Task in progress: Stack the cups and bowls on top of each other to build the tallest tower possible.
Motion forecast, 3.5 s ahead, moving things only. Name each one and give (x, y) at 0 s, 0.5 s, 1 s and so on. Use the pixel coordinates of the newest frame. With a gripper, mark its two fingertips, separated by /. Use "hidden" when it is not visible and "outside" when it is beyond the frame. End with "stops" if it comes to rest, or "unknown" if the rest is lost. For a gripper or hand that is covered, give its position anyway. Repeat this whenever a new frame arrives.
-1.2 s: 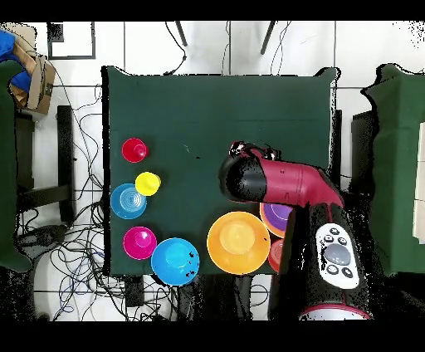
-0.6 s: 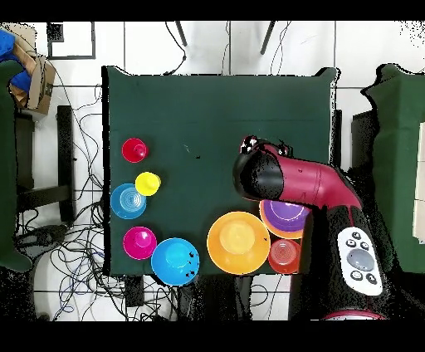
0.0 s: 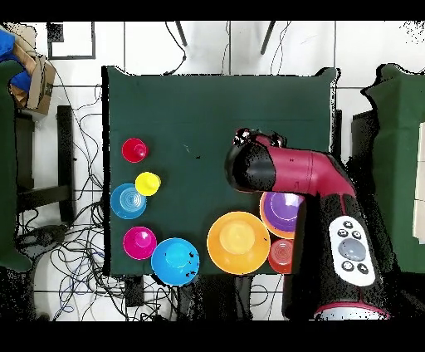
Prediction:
gripper: (254, 130)/(268, 133) (248, 127)/(263, 129) (239, 123)/(253, 125) (224, 126)/(238, 127) (229, 125)/(242, 130) (236, 136)/(248, 142) (236, 141)/(248, 147) (239, 143)/(252, 148)

